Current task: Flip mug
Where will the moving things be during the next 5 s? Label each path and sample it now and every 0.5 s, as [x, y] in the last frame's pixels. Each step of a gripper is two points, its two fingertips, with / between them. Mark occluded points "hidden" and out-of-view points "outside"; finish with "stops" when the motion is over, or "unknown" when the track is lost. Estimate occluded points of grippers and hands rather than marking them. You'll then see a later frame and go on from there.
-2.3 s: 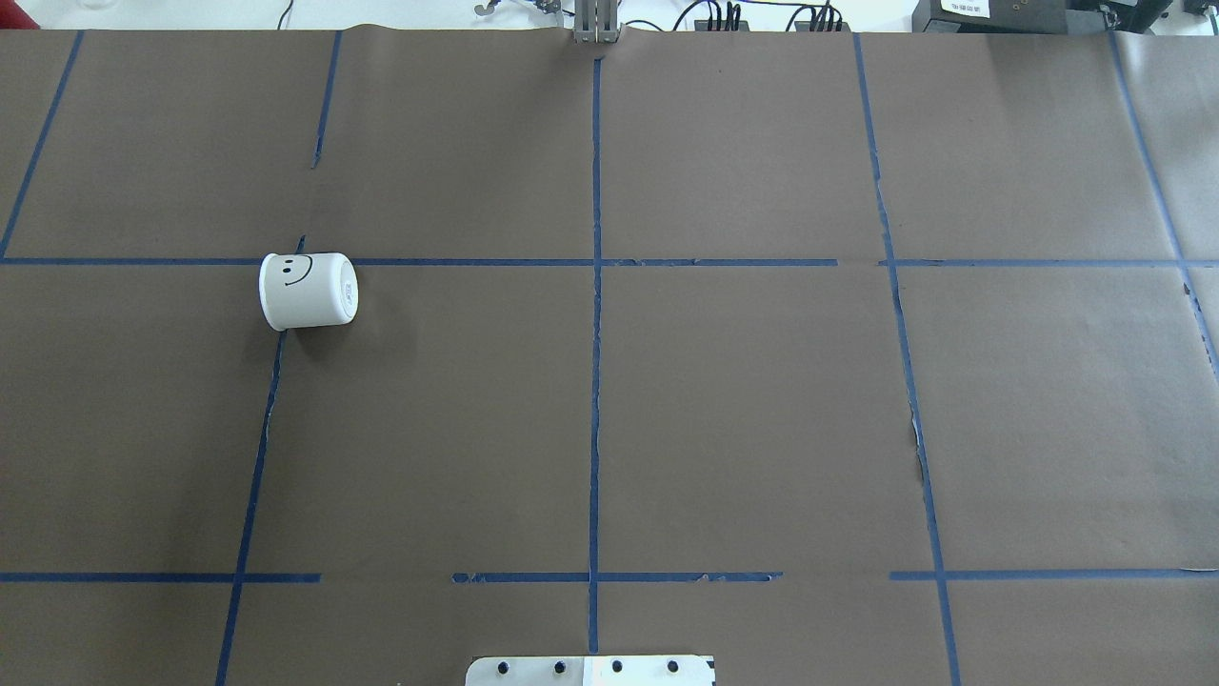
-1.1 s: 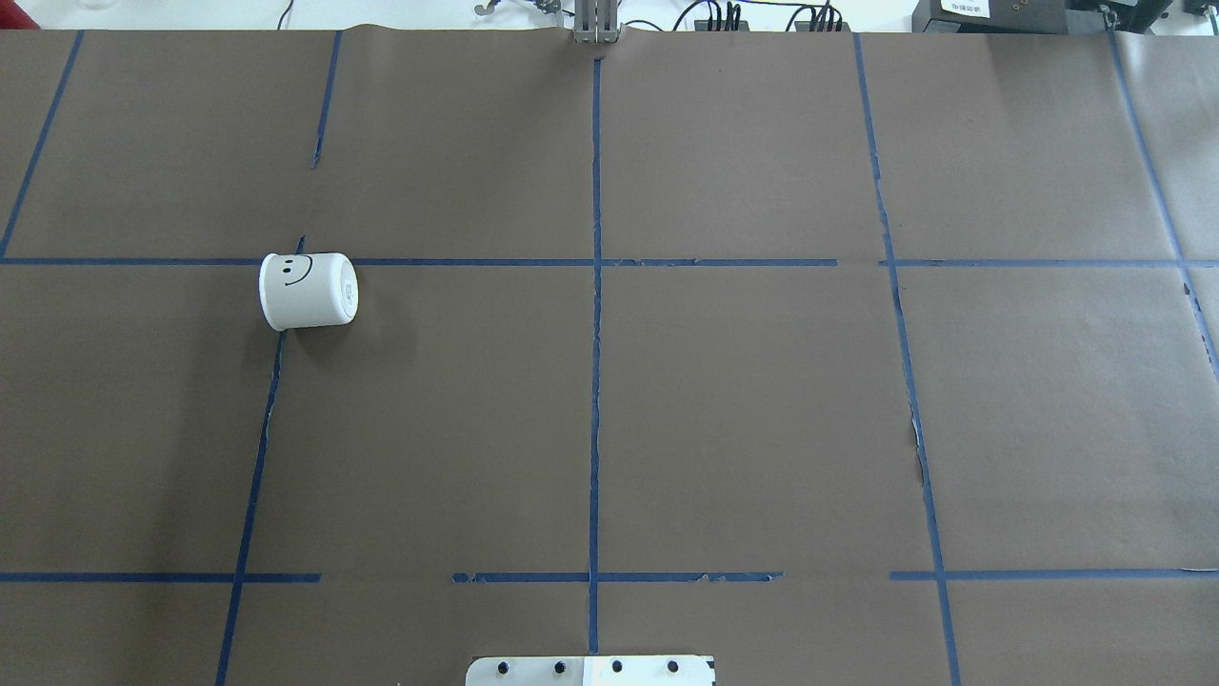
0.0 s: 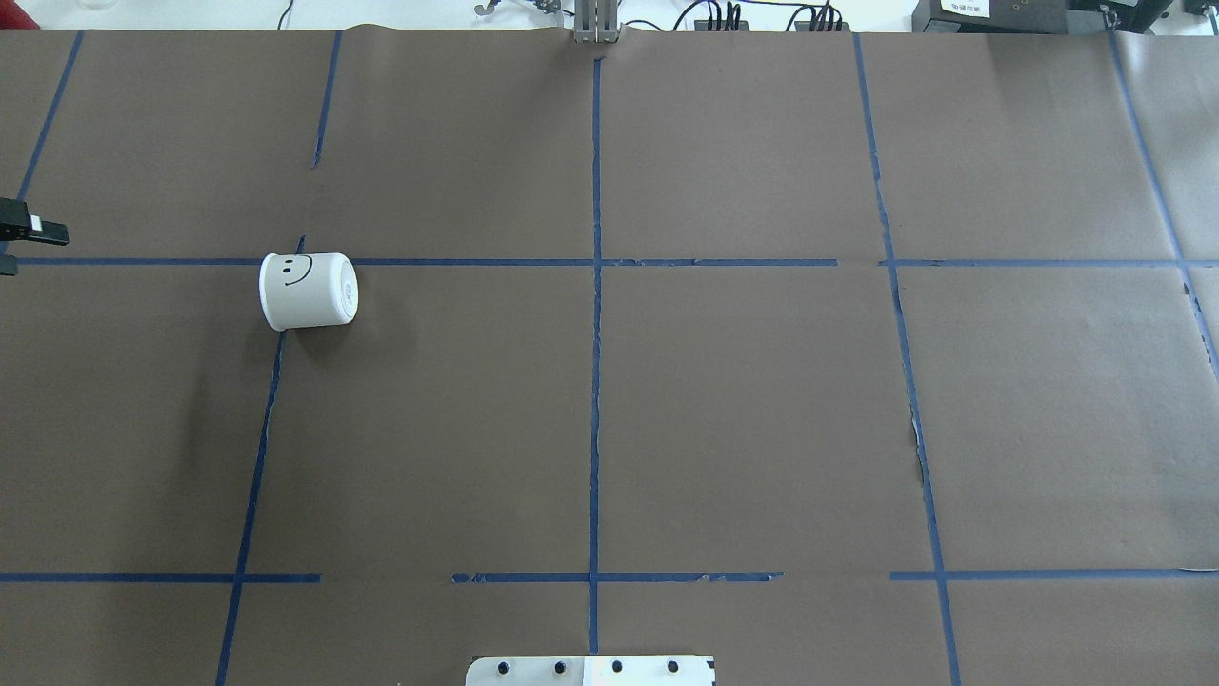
white mug with smiley face: [309, 290] [309, 290] [309, 290] [309, 290] [309, 290] [309, 290] [309, 290] [309, 290] [310, 293] [303, 285] [337, 260]
robot's left gripper: [9, 266]/[59, 237] [95, 255]/[122, 219] [174, 263]/[187, 224] [212, 276]/[215, 232] [233, 280]/[243, 244] [265, 288]/[277, 255] [281, 290]/[292, 261] [297, 299]/[306, 276] [303, 293]/[306, 283] [294, 276]/[295, 274] [311, 251]/[311, 248]

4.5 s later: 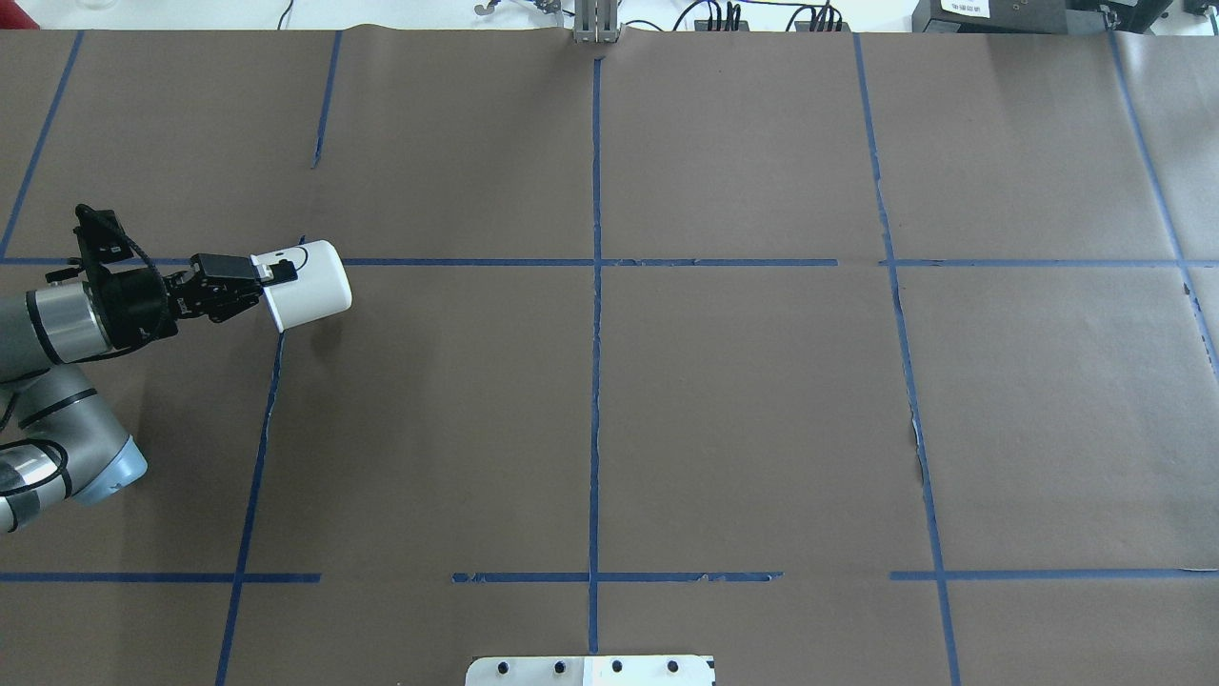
white mug with smiley face: [303, 284] [339, 258] [414, 233] [506, 233] hidden hidden hidden hidden [594, 303] stops
robot's left gripper: [294, 275]/[294, 272] [314, 249]/[314, 246] [415, 214]/[416, 211] [528, 213]/[531, 210] [604, 232]/[608, 230] [612, 265]/[617, 264] [619, 304]/[625, 304] [623, 319]/[628, 319] [604, 317]/[643, 320] [586, 286]/[657, 292] [503, 207]/[579, 218]

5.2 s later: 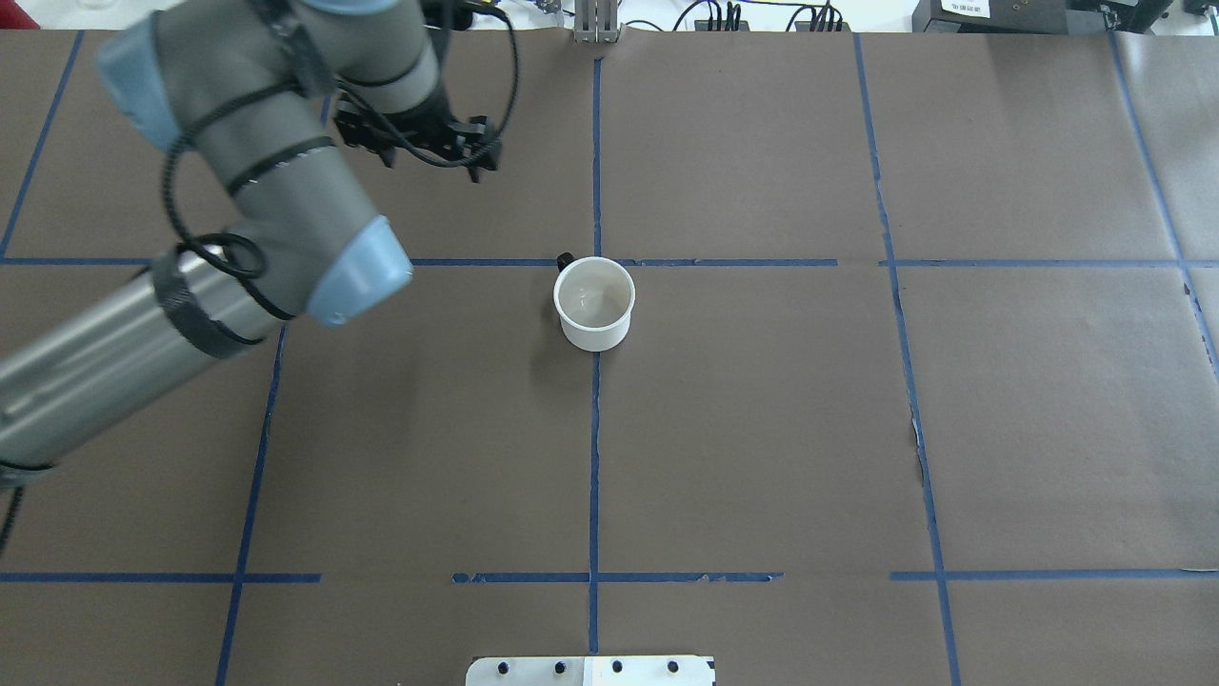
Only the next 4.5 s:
robot's left gripper: [398, 164]/[476, 179] [128, 94]/[207, 124] outside outside outside outside outside stops

